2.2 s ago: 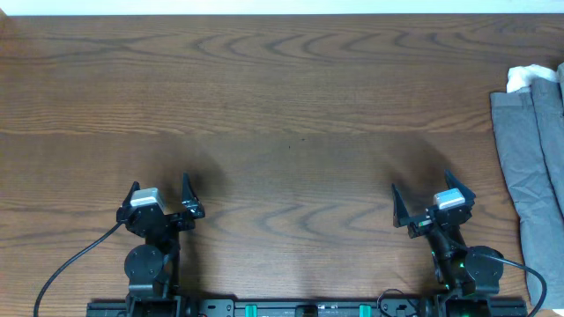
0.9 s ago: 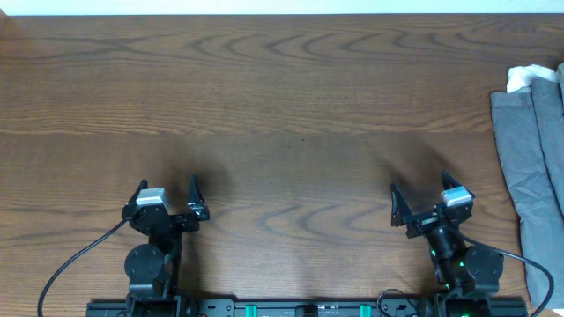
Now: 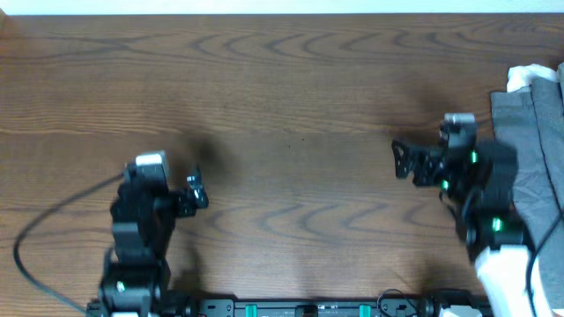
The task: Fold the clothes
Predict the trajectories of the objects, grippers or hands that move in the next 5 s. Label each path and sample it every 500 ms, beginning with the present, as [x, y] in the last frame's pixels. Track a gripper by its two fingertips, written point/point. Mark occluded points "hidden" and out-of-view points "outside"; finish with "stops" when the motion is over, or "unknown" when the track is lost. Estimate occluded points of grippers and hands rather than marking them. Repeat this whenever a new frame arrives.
khaki shorts: [561, 81] [561, 81] hidden [561, 81] [561, 81] [561, 81] [561, 77] [558, 55] [471, 100] [376, 134] [348, 144]
robot's left gripper: [152, 167]/[199, 163] [163, 130]/[208, 126] [171, 130]/[215, 126] [172, 134]/[215, 128] [172, 135]/[215, 127] [172, 135]/[215, 127] [172, 134]/[215, 126] [171, 124]/[214, 117] [139, 122]/[190, 115] [125, 131]/[179, 124] [152, 128]/[200, 123]
robot's right gripper: [394, 138]/[435, 138] [389, 102]/[429, 102] [485, 55]/[531, 73] outside outside outside outside outside [404, 22]/[404, 22] [264, 121]/[271, 115] [345, 81]/[367, 78]

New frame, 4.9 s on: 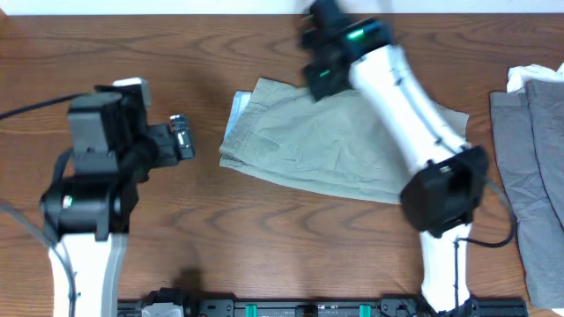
khaki shorts: [348, 144] [348, 144] [348, 144] [346, 143] [315, 143] [304, 147] [301, 148] [302, 157] [315, 164] [331, 164] [335, 164]
robot's left gripper: [137, 128]/[188, 123] [201, 141]/[237, 135] [230, 147]/[256, 139] [246, 141]/[247, 141] [211, 100]/[212, 99] [269, 122]/[270, 122] [265, 123]/[266, 123] [296, 117]/[297, 117] [362, 162]/[373, 171] [296, 104]/[334, 126] [268, 106]/[307, 123]
robot's right gripper: [314, 90]/[334, 83] [409, 84]/[438, 93] [399, 103]/[423, 112] [362, 144]/[367, 145] [320, 147]/[324, 147] [349, 123]/[352, 124] [383, 137]/[385, 138] [353, 157]/[354, 157] [359, 159]/[360, 159] [375, 158]/[380, 160] [390, 133]/[406, 137]

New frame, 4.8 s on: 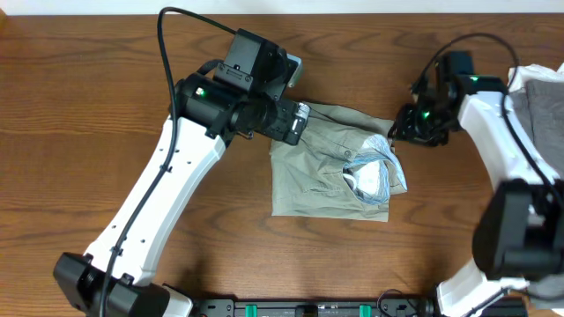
khaki shorts: [335, 164] [335, 164] [341, 160] [369, 138] [375, 134] [381, 135] [382, 135] [382, 135] [356, 117] [330, 100] [236, 90]
robot's left gripper: [269, 107]/[307, 123] [265, 105]/[305, 122] [265, 105]/[304, 122] [264, 105]/[304, 122] [264, 105]/[304, 122] [266, 107]/[306, 123] [315, 112]/[348, 117] [327, 124]/[356, 124] [346, 131]/[366, 131] [342, 116]/[343, 116] [172, 91]/[173, 90]
robot's right gripper: [390, 134]/[405, 137] [359, 143]/[377, 146] [359, 131]/[360, 131] [412, 91]/[418, 93] [400, 106]/[404, 107] [420, 142]/[421, 143] [416, 122]/[419, 123] [395, 156]/[395, 156] [397, 162]/[397, 162] [402, 152]/[402, 152] [417, 114]/[418, 115]

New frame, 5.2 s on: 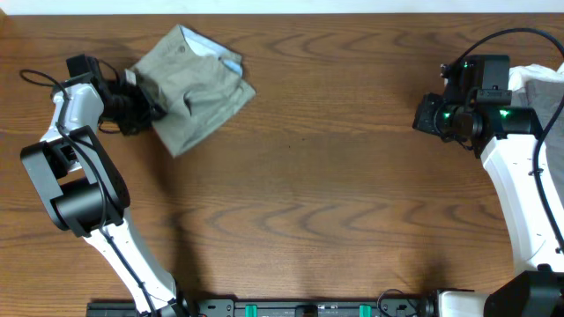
khaki shorts: [189, 88] [187, 100] stops
robot's left gripper: [165, 118]/[166, 116] [150, 152]/[170, 133] [98, 113]/[143, 100] [79, 137]/[134, 123] [79, 137]/[133, 123] [77, 137]/[132, 123] [77, 137]/[132, 123] [77, 137]/[132, 123] [77, 137]/[132, 123] [52, 107]/[116, 97] [87, 143]/[147, 135]
robot's right gripper: [417, 113]/[418, 114] [412, 110]/[420, 112] [392, 85]/[420, 83] [402, 94]/[449, 83] [407, 109]/[455, 95] [409, 184]/[465, 158] [392, 189]/[440, 169] [388, 188]/[435, 170] stops

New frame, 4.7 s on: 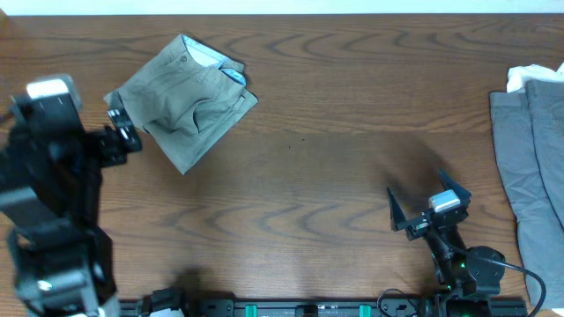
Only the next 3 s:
robot's left gripper: [53, 105]/[120, 96] [100, 164]/[158, 157] [128, 178]/[179, 174] [140, 183]/[188, 180] stops

